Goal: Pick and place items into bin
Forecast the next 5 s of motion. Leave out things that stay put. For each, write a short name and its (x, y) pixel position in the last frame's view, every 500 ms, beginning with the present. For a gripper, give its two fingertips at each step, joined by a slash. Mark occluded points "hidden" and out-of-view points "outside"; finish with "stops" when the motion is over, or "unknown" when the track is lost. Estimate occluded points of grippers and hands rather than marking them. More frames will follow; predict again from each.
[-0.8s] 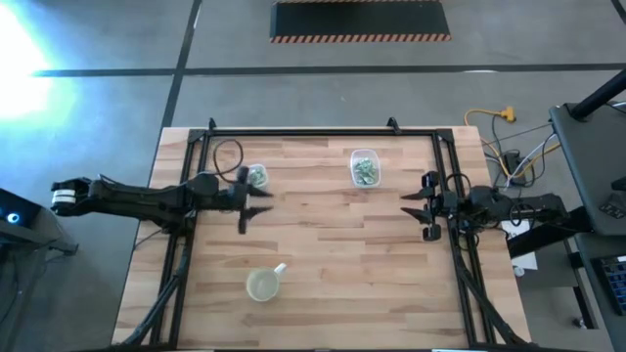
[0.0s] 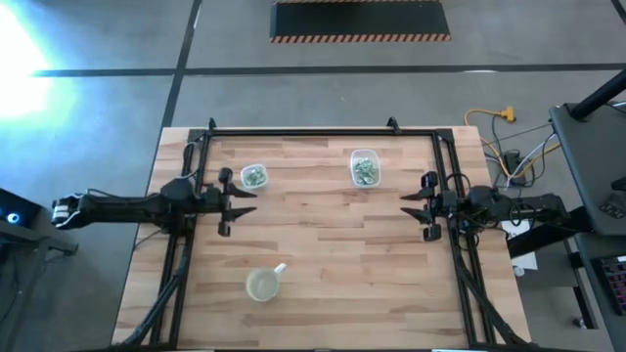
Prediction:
robot's left gripper: (257, 196)/(256, 206) (248, 197)/(248, 207) (251, 208)/(250, 218) (248, 213)/(247, 223) (249, 213)/(247, 223) (249, 213)/(247, 223) (249, 214)/(248, 224) (250, 213)/(248, 223) (250, 205)/(250, 215) stops

